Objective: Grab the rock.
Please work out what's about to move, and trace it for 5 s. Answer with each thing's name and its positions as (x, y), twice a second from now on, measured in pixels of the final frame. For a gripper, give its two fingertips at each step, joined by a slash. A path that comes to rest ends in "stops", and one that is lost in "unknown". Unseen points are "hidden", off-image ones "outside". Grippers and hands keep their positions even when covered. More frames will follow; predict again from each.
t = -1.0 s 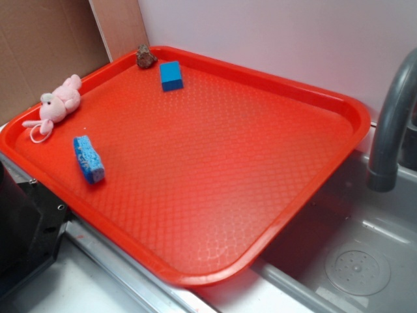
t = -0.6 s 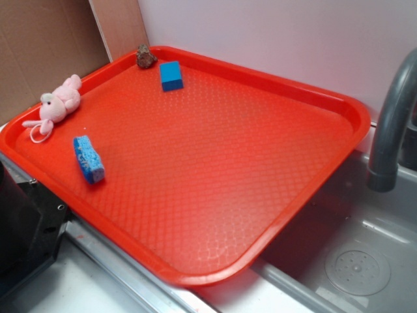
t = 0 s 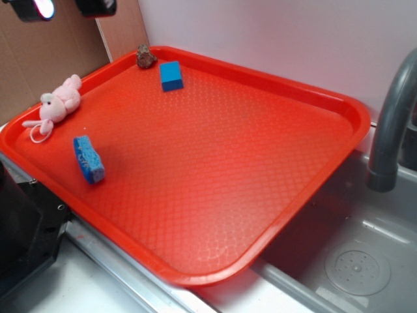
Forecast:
blue rectangular block: (171, 76) (171, 76) (171, 76) (171, 76) (171, 76) (171, 76) (163, 75) (147, 73) (141, 76) stops
robot's right gripper: (50, 18)/(100, 13) (72, 31)/(120, 25) (72, 31)/(120, 24) (89, 44)/(134, 38) (103, 48)/(143, 43) (111, 60)/(149, 55) (115, 62)/(152, 58) (122, 61)/(151, 58) (105, 34)/(120, 30) (96, 23)/(107, 21) (77, 24)/(92, 24)

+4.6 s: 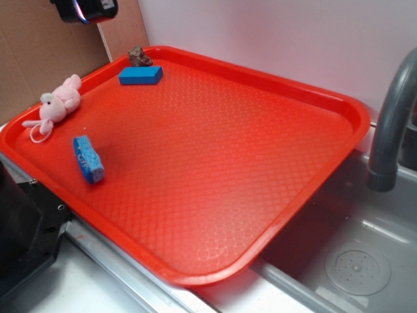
brown rock: (139, 57) (139, 57) (139, 57) (139, 57) (139, 57) (139, 57) (139, 57) (139, 57) (136, 57) (132, 52) (118, 27)
robot's right gripper: (93, 23)/(103, 21) (75, 25)/(92, 23) (101, 21)/(139, 17) (99, 22)/(140, 17) (106, 37)/(144, 27) (103, 50)/(140, 42) (85, 64)/(124, 59) (114, 59)/(151, 55) (121, 62)/(153, 58) (124, 62)/(146, 59) (109, 31)/(132, 27)

